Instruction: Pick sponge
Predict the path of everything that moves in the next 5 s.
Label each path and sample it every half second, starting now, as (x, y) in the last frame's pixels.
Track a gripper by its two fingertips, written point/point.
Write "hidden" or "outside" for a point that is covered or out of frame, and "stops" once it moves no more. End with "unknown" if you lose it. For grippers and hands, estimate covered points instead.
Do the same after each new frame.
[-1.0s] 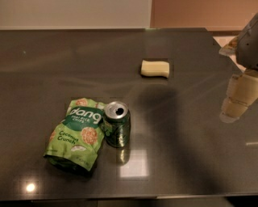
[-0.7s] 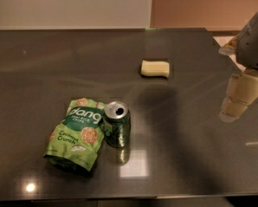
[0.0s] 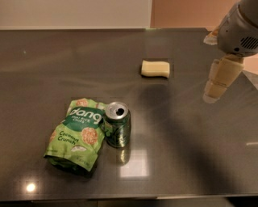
yellow sponge: (155, 69) (155, 69) (155, 69) (155, 69) (155, 69) (155, 69) (155, 69) (155, 69) (153, 72) (152, 68) (151, 64)
robot gripper: (209, 100)/(206, 40) (193, 89)/(193, 39) (180, 84)/(182, 42) (170, 82)/(174, 47) (166, 82)/(171, 50) (161, 82)/(167, 52) (155, 83)/(161, 56) (152, 83)/(158, 57) (152, 80)/(156, 63) (152, 75)/(154, 60) (152, 71)/(152, 56)

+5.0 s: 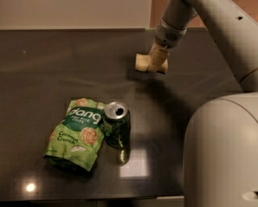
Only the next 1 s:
yellow sponge: (151, 64) (148, 57) (146, 50)
robot gripper: (152, 71)/(152, 56) (151, 64)/(148, 49) (150, 58)/(143, 41)

